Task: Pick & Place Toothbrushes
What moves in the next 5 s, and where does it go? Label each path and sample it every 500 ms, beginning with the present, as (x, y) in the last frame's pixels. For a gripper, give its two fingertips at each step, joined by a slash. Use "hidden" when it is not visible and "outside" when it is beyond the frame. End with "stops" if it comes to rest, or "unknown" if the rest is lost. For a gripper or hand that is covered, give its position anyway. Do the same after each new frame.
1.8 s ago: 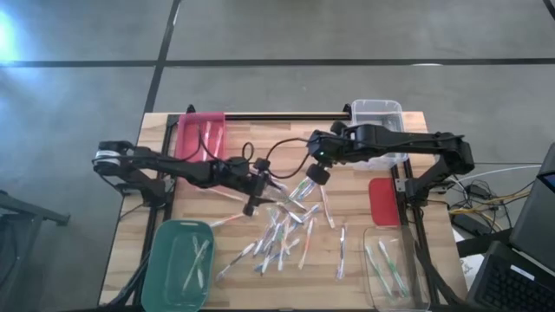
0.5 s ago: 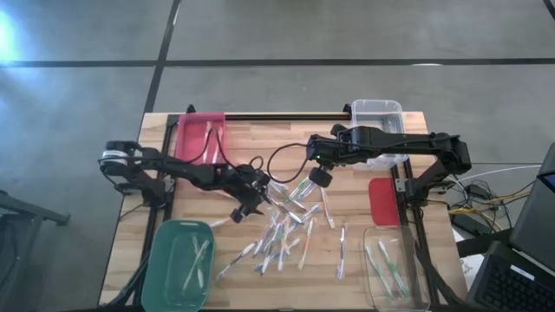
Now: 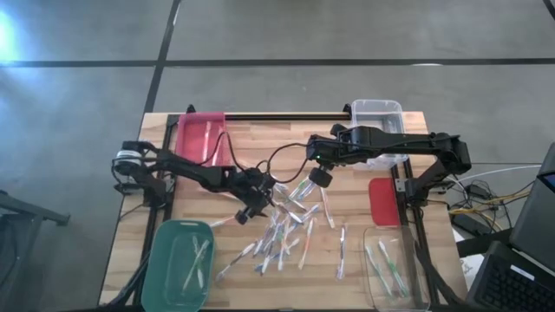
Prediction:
green wrapped toothbrush: (272, 227) (273, 228) (273, 228) (275, 225) (278, 212) (281, 198) (284, 185) (293, 182) (295, 180) stops
blue wrapped toothbrush: (277, 255) (277, 257) (277, 257) (282, 254) (285, 250) (288, 247) (291, 244) stops
robot's left gripper: (274, 207)/(267, 216) (274, 213)/(267, 221) (273, 214)/(268, 220) (272, 215)/(269, 219) (266, 207)/(263, 210) (260, 187)/(258, 191) (273, 181)/(273, 185) (282, 177)/(282, 181) stops
robot's right gripper: (320, 156)/(320, 156) (320, 156)/(320, 156) (320, 156)/(320, 156) (320, 156)/(320, 156) (320, 156)/(320, 156) (320, 156)/(320, 156) (317, 162)/(317, 162) (315, 172)/(315, 170) (313, 182)/(314, 173) (311, 189)/(311, 179) (311, 185)/(311, 182)

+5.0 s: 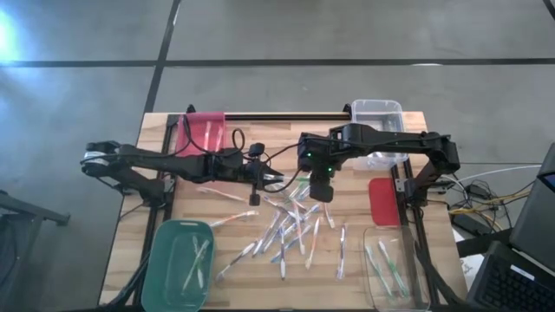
green wrapped toothbrush: (296, 179) (296, 179) (296, 179) (302, 178) (315, 182) (335, 195) (354, 217) (371, 244) (379, 263) stops
robot's left gripper: (283, 176)/(283, 180) (283, 176)/(283, 180) (282, 176)/(281, 183) (275, 163)/(276, 175) (270, 160)/(272, 171) stops
robot's right gripper: (311, 185)/(311, 182) (311, 184)/(311, 182) (311, 184)/(311, 183) (321, 184)/(321, 184) (337, 192)/(337, 191) (351, 208)/(352, 207) (365, 233)/(366, 232) (381, 260)/(382, 260) (393, 273)/(394, 273) stops

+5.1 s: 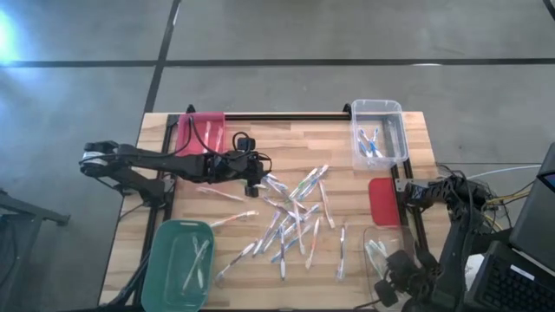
robot's left gripper: (270, 159)/(271, 170) (270, 159)/(271, 170) (270, 159)/(271, 170) (270, 159)/(271, 170) (269, 160)/(271, 170) (265, 162)/(268, 172) (256, 167)/(259, 176) (256, 166)/(257, 176) (257, 162)/(257, 170) (256, 167)/(254, 175) (257, 172)/(255, 179)
robot's right gripper: (395, 272)/(396, 272) (389, 271)/(390, 270) (386, 274)/(389, 272) (388, 273)/(394, 269) (398, 236)/(401, 235) (379, 199)/(380, 197) (357, 179)/(359, 175) (349, 158)/(353, 153) stops

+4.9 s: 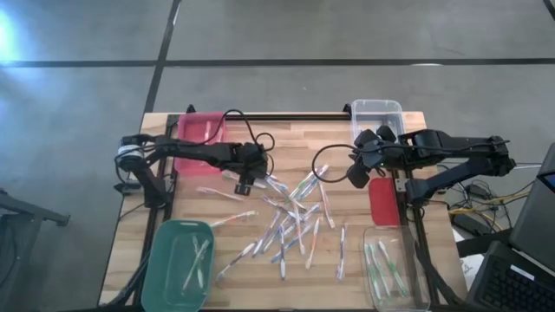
blue wrapped toothbrush: (269, 179) (269, 179) (268, 179) (265, 177) (264, 171) (268, 168) (273, 165) (274, 169) (275, 173) (276, 177) (290, 177)
robot's left gripper: (256, 171)/(255, 178) (256, 175)/(255, 182) (257, 176)/(256, 179) (250, 171)/(250, 173) (253, 167)/(253, 169) (270, 160)/(270, 162) (277, 163)/(277, 165) (262, 165)/(262, 167) (266, 170)/(266, 172) (286, 181)/(285, 183) (295, 180)/(295, 183)
robot's right gripper: (350, 156)/(352, 153) (349, 157)/(353, 152) (349, 157)/(353, 152) (349, 157)/(353, 152) (350, 156)/(352, 153) (351, 160)/(352, 158) (351, 162)/(354, 158) (331, 163)/(333, 158) (309, 179)/(309, 176) (307, 182)/(307, 182) (307, 182)/(307, 175)

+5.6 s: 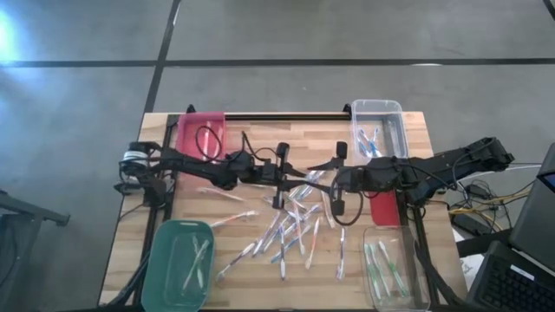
blue wrapped toothbrush: (306, 177) (310, 178) (310, 178) (311, 178) (311, 178) (311, 179) (314, 168) (318, 151) (340, 119) (363, 97) (369, 96)
robot's left gripper: (312, 178)/(312, 181) (314, 178)/(314, 180) (314, 178)/(314, 180) (314, 177)/(314, 181) (315, 173)/(313, 186) (309, 176)/(308, 188) (270, 173)/(270, 184) (262, 178)/(262, 188) stops
robot's right gripper: (306, 183)/(307, 170) (306, 180)/(307, 173) (307, 177)/(307, 176) (307, 177)/(307, 176) (307, 177)/(307, 176) (307, 178)/(307, 176) (307, 178)/(307, 176) (310, 160)/(311, 159) (341, 120)/(342, 119) (364, 104)/(365, 104) (373, 107)/(374, 107)

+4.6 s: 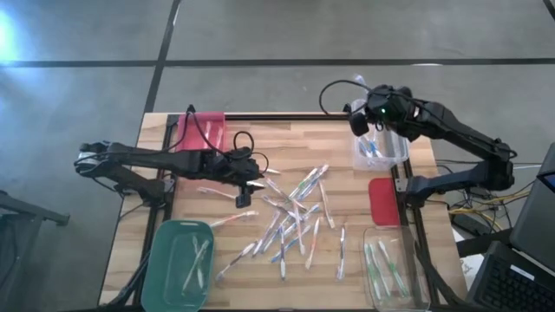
blue wrapped toothbrush: (367, 94) (369, 97) (367, 105) (365, 114) (364, 121) (365, 126) (365, 129) (366, 130) (366, 135) stops
robot's right gripper: (366, 104)/(367, 104) (372, 110)/(373, 109) (374, 120)/(375, 120) (377, 129)/(378, 129) (378, 133)/(379, 132) (380, 135)/(381, 135) (378, 136)/(381, 135) (378, 136)/(382, 134) (376, 137)/(383, 134) (376, 136)/(384, 133) (376, 130)/(385, 126)

